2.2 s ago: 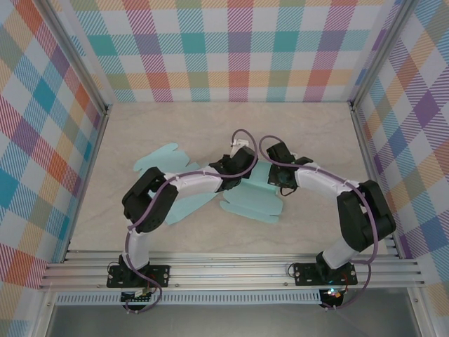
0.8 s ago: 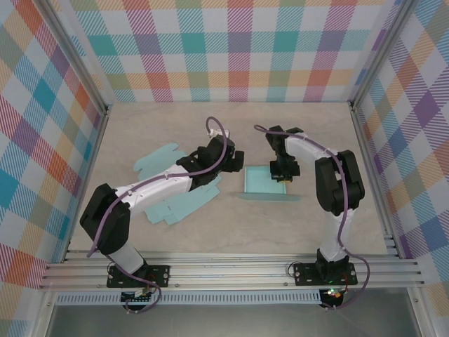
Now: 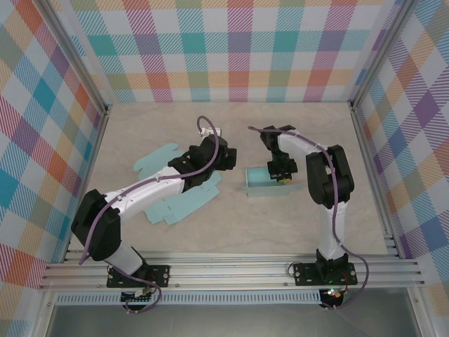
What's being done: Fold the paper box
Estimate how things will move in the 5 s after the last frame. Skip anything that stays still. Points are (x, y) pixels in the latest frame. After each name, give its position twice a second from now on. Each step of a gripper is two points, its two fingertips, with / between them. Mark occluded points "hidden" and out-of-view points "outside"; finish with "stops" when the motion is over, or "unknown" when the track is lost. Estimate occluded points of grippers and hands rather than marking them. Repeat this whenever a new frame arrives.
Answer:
light blue paper box: (267, 182) (267, 182) (267, 181) (267, 181) (266, 181) (266, 181) (265, 181) (263, 180) (262, 179) stops
robot's left gripper: (202, 149)/(228, 151) (201, 149)/(228, 151) (200, 150)/(226, 152) (196, 150)/(222, 151) (194, 149)/(221, 150) (195, 149)/(222, 150) (196, 150)/(222, 152) (196, 149)/(222, 151) (196, 145)/(221, 148) (221, 139)/(242, 149) (239, 144)/(253, 160)
robot's right gripper: (285, 181)/(286, 181) (284, 181)/(285, 180) (284, 180)/(285, 179) (283, 178)/(284, 177) (282, 178)/(283, 177) (282, 177)/(282, 176) (280, 176)/(281, 175) (275, 173)/(282, 169) (265, 157)/(284, 150) (270, 155)/(297, 150) (288, 173)/(316, 174)

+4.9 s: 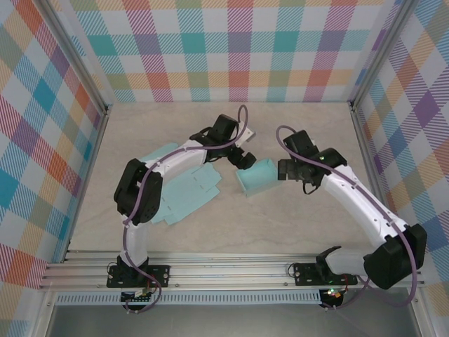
light blue paper box: (260, 177) (260, 177) (260, 177) (260, 177) (259, 177) (259, 177) (256, 172) (251, 165) (248, 160) (250, 155) (255, 154)
robot's left gripper: (236, 143)/(252, 159) (243, 146)/(256, 164) (246, 148)/(257, 168) (246, 149)/(257, 169) (247, 147)/(257, 167) (245, 155)/(254, 170) (244, 160)/(246, 162) (235, 160)/(235, 160) (227, 163)/(227, 163) (231, 163)/(231, 163) (235, 165)/(239, 164)

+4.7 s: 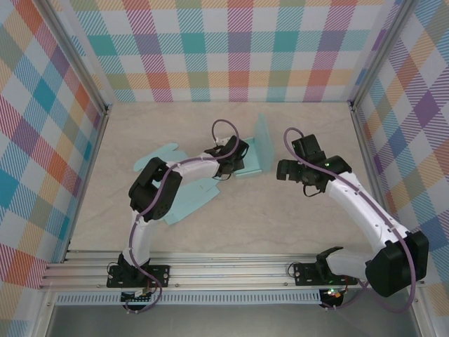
robot's left gripper: (233, 163)/(233, 163) (235, 166)/(241, 164) (225, 159)/(240, 155) (218, 134)/(233, 132) (228, 140)/(241, 143) (235, 147)/(241, 150) (229, 154)/(230, 154) (233, 174)/(235, 175) (229, 171)/(245, 174) (217, 140)/(236, 145) (229, 141)/(244, 148)
robot's right gripper: (284, 171)/(311, 174) (284, 173)/(311, 176) (282, 173)/(308, 178) (274, 181)/(295, 190) (270, 179)/(290, 189) (270, 179)/(290, 188) (276, 176)/(297, 184) (283, 158)/(304, 164) (280, 159)/(302, 163) (281, 158)/(300, 160) (280, 156)/(295, 158)

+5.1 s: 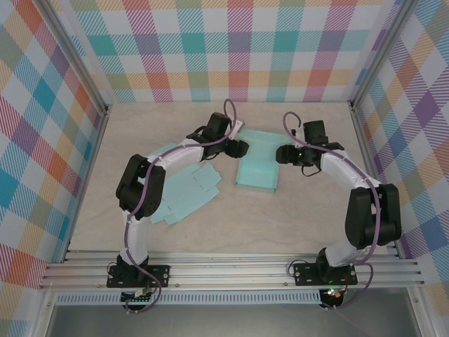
light blue paper box: (259, 160) (257, 157) (256, 151) (258, 131) (255, 143) (255, 149) (255, 153) (256, 159) (255, 164) (254, 167) (253, 177)
robot's left gripper: (230, 139)/(244, 147) (236, 143)/(241, 146) (239, 139)/(239, 139) (241, 121)/(241, 121) (239, 134)/(239, 134) (239, 142)/(239, 142) (240, 145)/(240, 145) (239, 153)/(242, 153) (233, 163)/(247, 165) (218, 162)/(240, 164) (224, 126)/(240, 127)
robot's right gripper: (279, 156)/(294, 158) (280, 153)/(287, 154) (278, 148)/(278, 148) (279, 125)/(279, 125) (274, 138)/(274, 138) (272, 145)/(274, 145) (272, 153)/(274, 153) (275, 158)/(275, 158) (275, 162)/(275, 162) (273, 163)/(273, 163) (272, 169)/(274, 169)

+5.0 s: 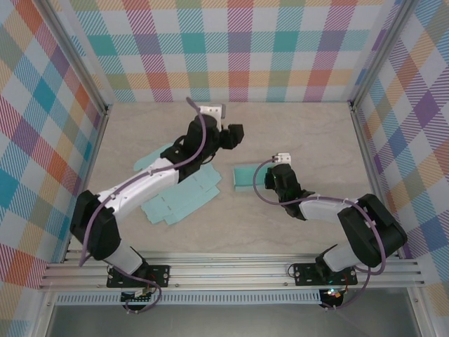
robot's left gripper: (224, 126)/(240, 127) (246, 149)/(253, 150) (248, 164)/(253, 165) (245, 172)/(250, 173) (242, 172)/(249, 174) (223, 146)/(238, 149) (227, 159)/(236, 161) (227, 166)/(230, 166) (221, 160)/(228, 159) (225, 161)/(242, 163) (226, 169)/(238, 171)
robot's right gripper: (272, 169)/(274, 168) (269, 174)/(283, 173) (281, 176)/(300, 178) (278, 168)/(297, 171) (273, 175)/(291, 179) (266, 183)/(287, 191) (259, 184)/(272, 196) (256, 177)/(267, 190) (254, 177)/(266, 189) (254, 180)/(267, 193) (255, 181)/(267, 193)

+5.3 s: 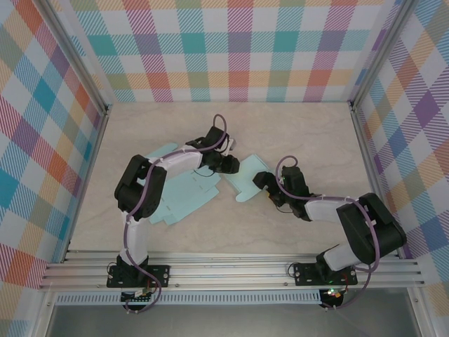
light blue paper box: (249, 177) (250, 167) (249, 164) (251, 161) (254, 160) (260, 160) (276, 168) (278, 170) (278, 171) (279, 169) (279, 166)
robot's left gripper: (229, 168)/(235, 169) (230, 164)/(232, 164) (230, 161)/(230, 161) (228, 160)/(228, 160) (227, 159)/(230, 159) (219, 157)/(232, 162) (248, 176)/(258, 195) (253, 172)/(263, 190) (256, 175)/(266, 194) (260, 175)/(267, 188) (261, 179)/(264, 183)
robot's right gripper: (254, 180)/(266, 192) (248, 172)/(258, 183) (244, 169)/(254, 179) (243, 168)/(252, 177) (244, 168)/(249, 173) (256, 168)/(262, 173) (269, 178)/(275, 184) (270, 179)/(276, 186) (269, 181)/(276, 188) (271, 177)/(278, 185) (271, 177)/(279, 187)

